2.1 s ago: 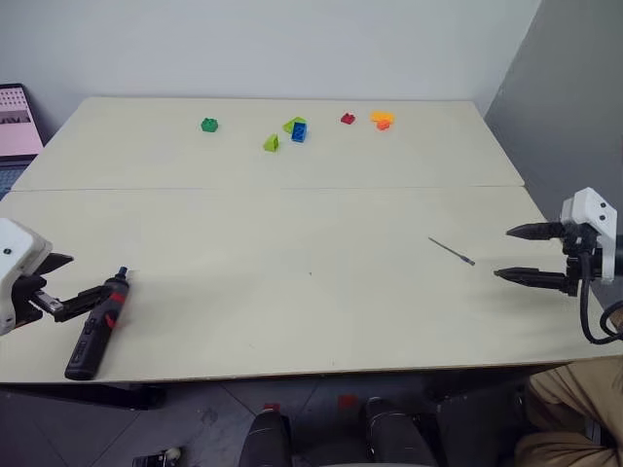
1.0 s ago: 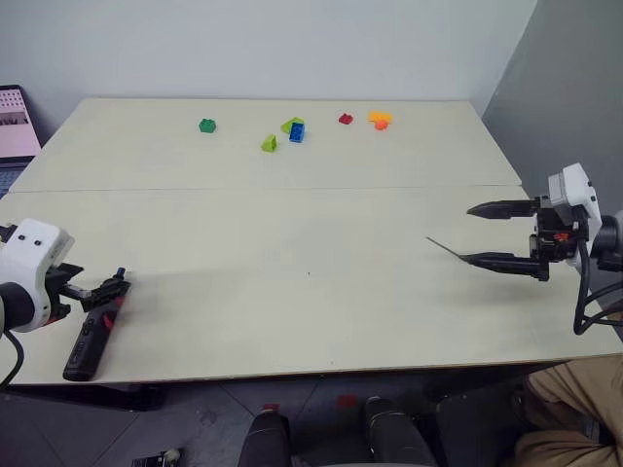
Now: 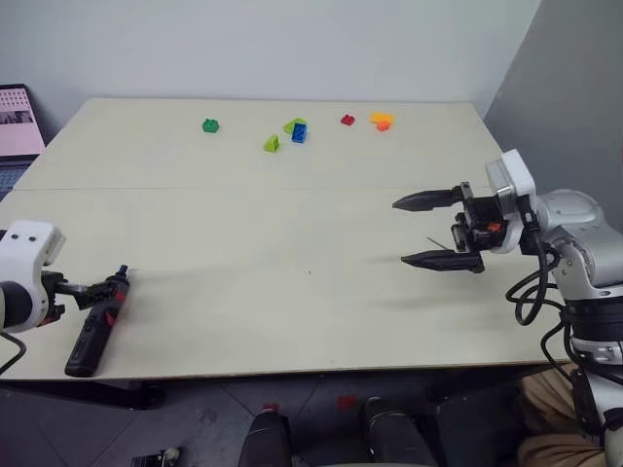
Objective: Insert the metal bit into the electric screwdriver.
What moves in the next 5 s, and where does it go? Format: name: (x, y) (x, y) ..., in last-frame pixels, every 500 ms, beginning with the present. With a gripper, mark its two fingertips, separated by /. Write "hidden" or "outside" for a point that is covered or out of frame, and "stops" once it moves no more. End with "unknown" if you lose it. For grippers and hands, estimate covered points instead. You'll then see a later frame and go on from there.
black electric screwdriver: (98, 326) (98, 326) (98, 326) (98, 326) (98, 326) (99, 326) (113, 319) (182, 282) (302, 228) (352, 213) (358, 218)
left gripper: (71, 280)/(119, 287) (88, 266)/(127, 279) (107, 267)/(137, 283) (116, 267)/(142, 284) (126, 268)/(148, 285) (125, 274)/(141, 288) (137, 273)/(151, 284) (206, 241)/(217, 252) (318, 191)/(330, 202) (360, 178)/(376, 191) (361, 187)/(379, 200)
right gripper: (392, 205)/(400, 259) (379, 211)/(391, 266) (371, 214)/(385, 271) (370, 216)/(384, 273) (369, 218)/(383, 275) (369, 218)/(383, 275) (371, 217)/(384, 275) (380, 215)/(389, 273) (408, 202)/(403, 258) (425, 199)/(406, 251) (427, 207)/(404, 253)

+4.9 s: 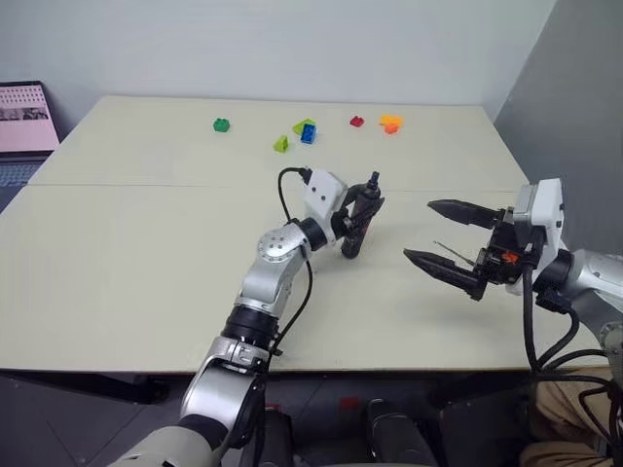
black electric screwdriver: (361, 217) (348, 222) (351, 221) (359, 222) (356, 221) (354, 220) (352, 220) (351, 221) stops
long metal bit: (452, 251) (452, 251) (453, 252) (458, 256) (453, 251) (447, 245) (425, 201) (404, 156) (383, 111) (362, 110) (360, 119)
left gripper: (366, 185)/(385, 198) (346, 192)/(365, 206) (351, 191)/(370, 204) (360, 191)/(379, 204) (358, 190)/(377, 203) (356, 190)/(374, 203) (353, 190)/(373, 202) (350, 191)/(370, 202) (347, 192)/(368, 201) stops
right gripper: (427, 204)/(403, 250) (435, 216)/(414, 260) (466, 217)/(446, 248) (457, 238)/(441, 260) (452, 239)/(442, 253) (447, 239)/(444, 246) (425, 200)/(423, 204) (403, 158)/(400, 162) (381, 116)/(377, 120) (362, 114)/(358, 119) (359, 123)/(355, 127)

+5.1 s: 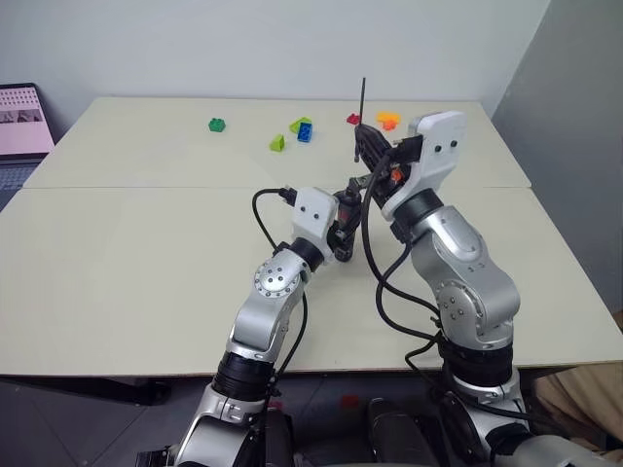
long metal bit: (360, 121) (356, 142) (355, 140) (356, 145) (356, 145) (357, 144) (356, 144) (356, 146) (357, 148) (356, 146) (358, 141)
right gripper: (359, 125)/(355, 128) (356, 145)/(352, 149) stops

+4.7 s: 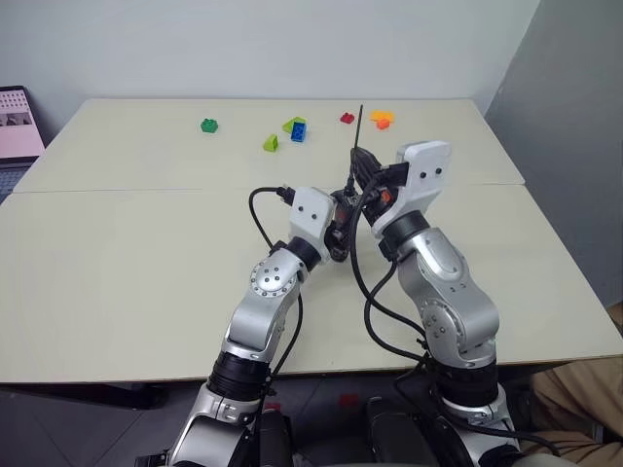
black electric screwdriver: (344, 222) (345, 222) (345, 222) (344, 222) (344, 222) (344, 221) (344, 221) (318, 192) (284, 208) (286, 226) (281, 227)
long metal bit: (355, 145) (359, 139) (360, 138) (358, 140) (356, 146) (356, 148) (356, 150) (352, 136) (345, 201) (350, 237) (347, 242)
left gripper: (343, 192)/(364, 200) (343, 192)/(364, 200) (343, 192)/(364, 200) (343, 192)/(364, 200) (343, 192)/(364, 200) (343, 192)/(364, 200) (343, 192)/(364, 200) (326, 166)/(341, 182) (306, 200)/(310, 217) (308, 224)/(311, 244) (258, 189)/(255, 227)
right gripper: (355, 146)/(351, 150) (359, 142)/(355, 146) (360, 142)/(355, 146) (357, 143)/(353, 147) (355, 149)/(351, 153) (374, 145)/(353, 153) (392, 141)/(354, 153) (413, 160)/(373, 188) (431, 211)/(413, 258) (440, 219)/(427, 270) (447, 217)/(435, 266)

